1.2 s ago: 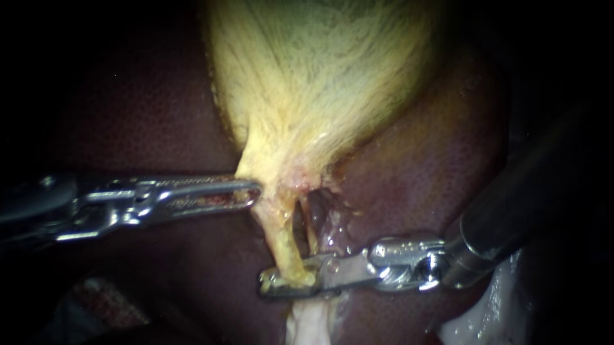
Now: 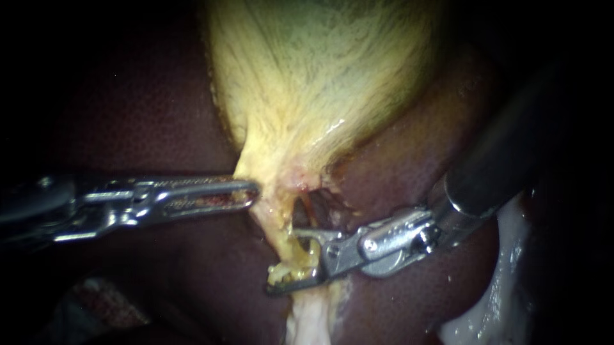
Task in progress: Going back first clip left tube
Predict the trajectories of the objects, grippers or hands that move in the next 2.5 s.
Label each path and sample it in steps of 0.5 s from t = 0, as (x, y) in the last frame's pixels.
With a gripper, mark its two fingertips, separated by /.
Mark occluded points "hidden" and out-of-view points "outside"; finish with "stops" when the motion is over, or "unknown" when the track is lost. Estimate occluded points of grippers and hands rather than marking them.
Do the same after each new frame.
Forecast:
yellowish cystic duct: (283, 238) (282, 238) (281, 238) (283, 235) (292, 235) (301, 236)
left gripper: (259, 187)/(256, 199) (256, 186)/(254, 198) (254, 184)/(251, 197) (257, 176)/(255, 189) (275, 179)/(273, 191) (293, 183)/(291, 196)
right gripper: (292, 232)/(267, 290) (318, 222)/(307, 282) (347, 209)/(347, 270) (367, 198)/(370, 262) (372, 199)/(374, 265) (373, 201)/(375, 268)

